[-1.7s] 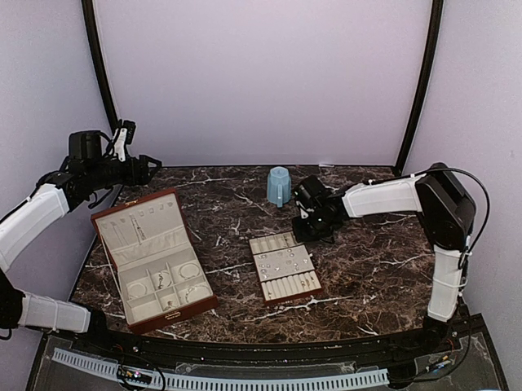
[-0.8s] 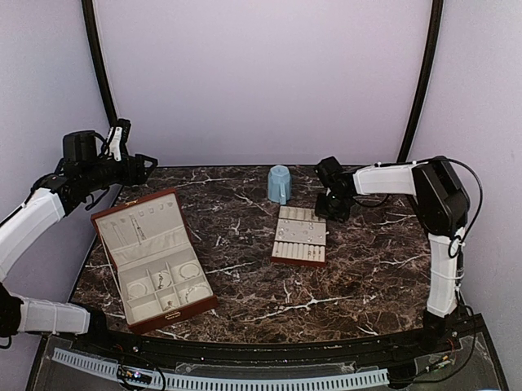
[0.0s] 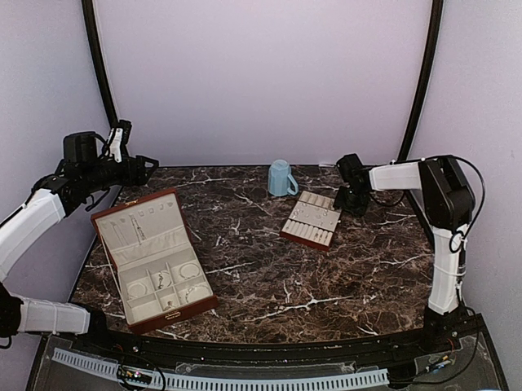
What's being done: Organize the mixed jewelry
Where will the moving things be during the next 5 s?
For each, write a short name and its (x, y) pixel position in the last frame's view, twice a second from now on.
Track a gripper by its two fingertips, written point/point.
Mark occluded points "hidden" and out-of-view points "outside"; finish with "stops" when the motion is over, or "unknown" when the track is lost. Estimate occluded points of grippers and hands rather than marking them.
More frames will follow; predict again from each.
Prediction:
large brown jewelry box with lid: (153, 260) (153, 260) (153, 260) (153, 260) (153, 260) (170, 251) (194, 240) (216, 230) (235, 221) stops
robot's left gripper: (137, 161)/(157, 163) (135, 160)/(156, 162) (132, 160)/(154, 162) (131, 160)/(153, 162) (131, 160)/(153, 162) (130, 160)/(152, 162) (129, 159)/(152, 161) (128, 160)/(151, 161) stops
robot's right gripper: (339, 206)/(353, 212) (307, 190)/(324, 194) (215, 248)/(233, 243) (205, 265)/(223, 258) (192, 268)/(209, 261) (200, 270)/(208, 266) (213, 262)/(214, 262) (269, 241)/(270, 241) (277, 239)/(295, 236) (323, 217)/(339, 217) (362, 232)/(373, 233)

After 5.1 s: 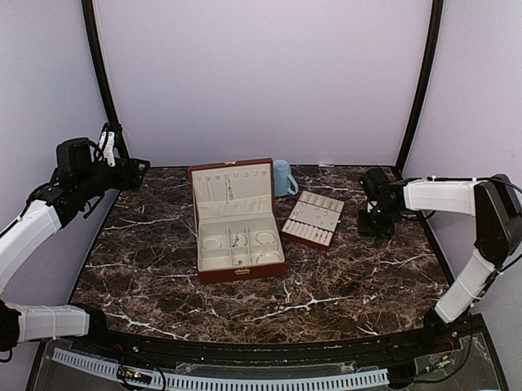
thin chain necklace: (345, 244) (345, 244) (345, 244) (345, 244) (345, 244) (345, 244) (345, 244) (345, 244) (340, 241) (329, 228) (312, 215)
robot's left gripper: (125, 162)/(149, 164) (125, 162)/(148, 164) (125, 162)/(148, 164) (125, 162)/(148, 164) (125, 162)/(148, 164) (125, 162)/(148, 164) (124, 162)/(148, 164) (124, 161)/(148, 163) (123, 160)/(147, 163) (154, 161)/(173, 171) (207, 186)/(222, 202)
robot's right gripper: (362, 232)/(373, 233) (358, 241)/(366, 241) (357, 242)/(362, 242) (339, 250)/(345, 250) (345, 239)/(350, 239) (348, 246)/(352, 246) (345, 247)/(350, 247) (345, 246)/(345, 246) (342, 235)/(342, 235) (330, 214)/(330, 214) (310, 199)/(310, 199)

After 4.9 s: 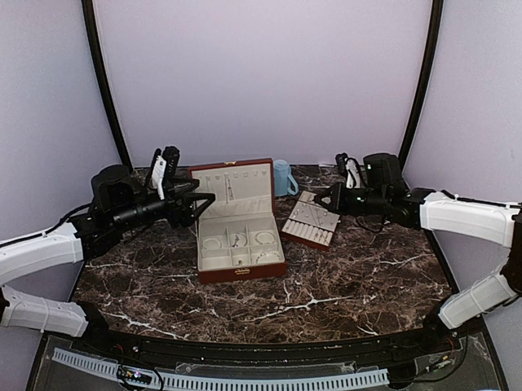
thin chain necklace: (315, 216) (294, 211) (281, 208) (281, 208) (283, 214) (285, 232) (281, 247) (289, 241) (285, 244) (276, 251) (267, 258)
robot's left gripper: (198, 182)/(214, 197) (236, 198)/(250, 213) (255, 191)/(269, 204) (264, 188)/(274, 196) (265, 194)/(276, 202) (256, 208)/(267, 215) (252, 210)/(263, 217) (264, 222)/(272, 229) (271, 232)/(276, 239) (268, 237)/(275, 248) (234, 206)/(243, 213)
robot's right gripper: (315, 199)/(315, 199) (288, 188)/(288, 188) (282, 188)/(282, 188) (281, 187)/(281, 187) (286, 193)/(286, 193) (284, 226)/(297, 226) (271, 237)/(286, 238) (280, 235)/(294, 238) (295, 223)/(307, 227) (279, 235)/(290, 238) (261, 252)/(271, 253)

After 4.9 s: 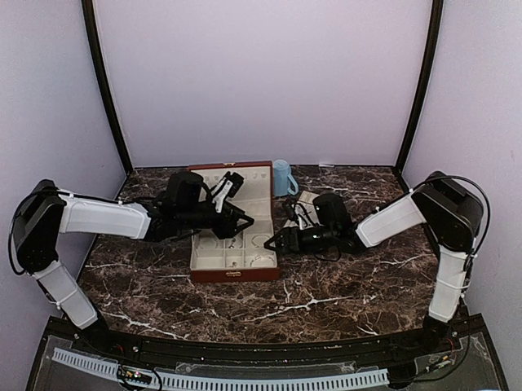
large brown jewelry box with lid: (233, 222) (228, 229) (222, 235) (220, 235) (218, 235) stops
thin chain necklace: (268, 257) (263, 266) (257, 275) (255, 276) (252, 277) (249, 268) (252, 245) (256, 222) (258, 220) (258, 217) (258, 214)
robot's left gripper: (243, 213)/(252, 221) (221, 200)/(232, 205) (217, 201)/(228, 206) (214, 202)/(225, 207) (213, 202)/(224, 207) (210, 195)/(221, 201) (222, 192)/(230, 201) (240, 189)/(245, 201) (252, 198)/(257, 208) (253, 203)/(256, 208) (254, 206)/(257, 211)
robot's right gripper: (265, 246)/(275, 248) (244, 276)/(253, 272) (252, 276)/(260, 268) (246, 289)/(254, 277) (248, 278)/(249, 277) (252, 258)/(252, 258) (255, 234)/(255, 234) (257, 205)/(257, 205) (257, 204)/(257, 204) (257, 201)/(257, 201) (258, 194)/(258, 194)

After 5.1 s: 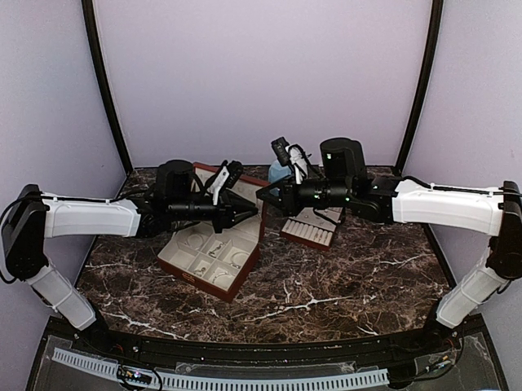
thin chain necklace: (258, 214) (258, 214) (259, 215) (259, 214) (259, 212) (259, 211) (258, 214) (257, 222) (256, 231) (254, 236) (253, 237)
robot's left gripper: (254, 206)/(257, 211) (256, 209)/(257, 212) (257, 209)/(258, 210) (258, 209)/(259, 210) (258, 204)/(259, 205) (252, 206)/(253, 207) (248, 204)/(249, 205) (253, 205)/(254, 206) (252, 216)/(253, 217) (251, 221)/(251, 222) (251, 222)/(251, 223)
robot's right gripper: (257, 194)/(258, 194) (257, 194)/(258, 194) (257, 194)/(257, 194) (257, 194)/(257, 194) (257, 193)/(257, 193) (262, 190)/(262, 190) (265, 195)/(265, 195) (267, 222)/(277, 219) (265, 228)/(273, 224) (256, 233)/(262, 230) (252, 230)/(257, 227)

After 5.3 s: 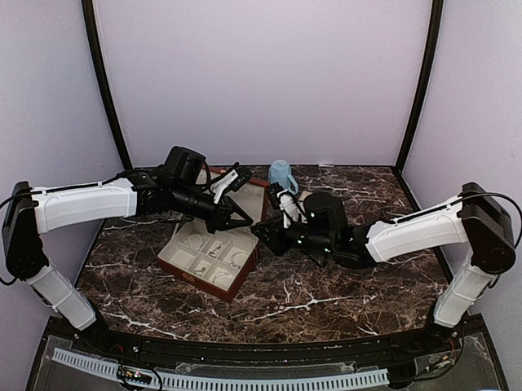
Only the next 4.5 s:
thin chain necklace: (252, 238) (252, 238) (251, 238) (250, 230) (248, 231) (249, 231) (255, 208) (254, 207) (251, 207) (250, 209)
robot's left gripper: (251, 222)/(251, 223) (251, 222)/(251, 223) (250, 222)/(251, 222) (247, 213)/(248, 214) (240, 217)/(241, 218) (238, 220)/(239, 221) (221, 209)/(235, 223) (226, 209)/(237, 226) (232, 210)/(241, 226) (235, 207)/(243, 224)
robot's right gripper: (251, 229)/(255, 227) (251, 229)/(255, 227) (251, 232)/(254, 231) (251, 237)/(254, 236) (256, 233)/(256, 233) (260, 207)/(260, 207) (254, 182)/(254, 182) (251, 180)/(251, 180) (249, 182)/(249, 182) (247, 186)/(247, 186)

